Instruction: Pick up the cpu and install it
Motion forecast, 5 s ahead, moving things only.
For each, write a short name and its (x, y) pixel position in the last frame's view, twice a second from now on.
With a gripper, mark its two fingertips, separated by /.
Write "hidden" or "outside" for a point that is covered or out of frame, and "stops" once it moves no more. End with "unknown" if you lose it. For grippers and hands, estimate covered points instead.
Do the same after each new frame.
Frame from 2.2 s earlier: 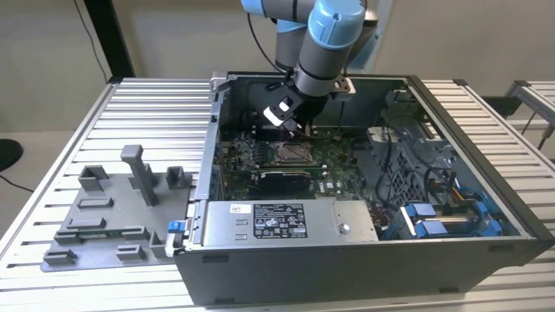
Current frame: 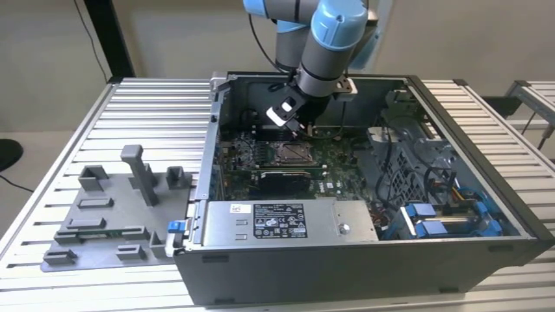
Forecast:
thin metal CPU socket lever: (292, 139) (292, 139) (291, 137) (288, 135) (283, 132) stops
gripper: (293, 140)/(293, 140) (294, 140)/(294, 140) (294, 138)/(294, 138) (289, 134)/(289, 134) (279, 134)/(279, 134) (272, 134)/(272, 134) stops

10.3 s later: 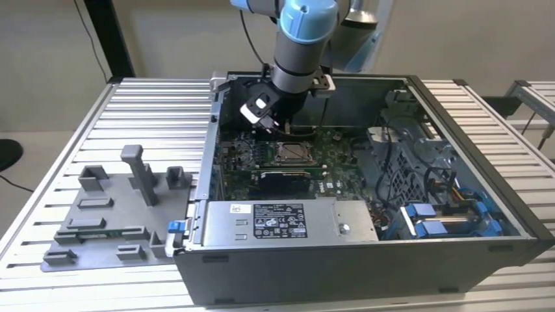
gripper: (274, 138)/(274, 138) (274, 138)/(274, 138) (276, 139)/(276, 139) (277, 139)/(277, 139) (279, 139)/(279, 139) (281, 139)/(281, 139) (283, 139)/(283, 139) (284, 140)/(284, 140) stops

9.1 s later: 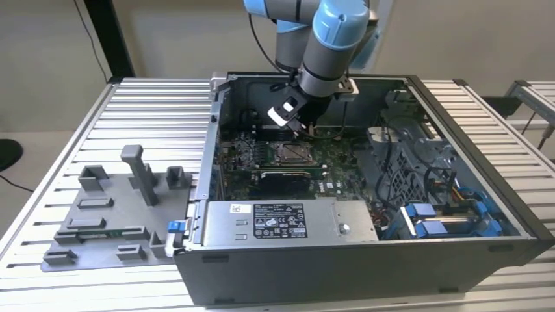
thin metal CPU socket lever: (292, 139) (290, 137) (288, 135) (286, 134) (284, 132) stops
gripper: (294, 141)/(294, 141) (294, 140)/(294, 140) (294, 140)/(294, 140) (295, 136)/(295, 136) (287, 133)/(287, 133) (277, 131)/(277, 131) (271, 128)/(271, 128) (271, 129)/(271, 129) (271, 131)/(271, 131) stops

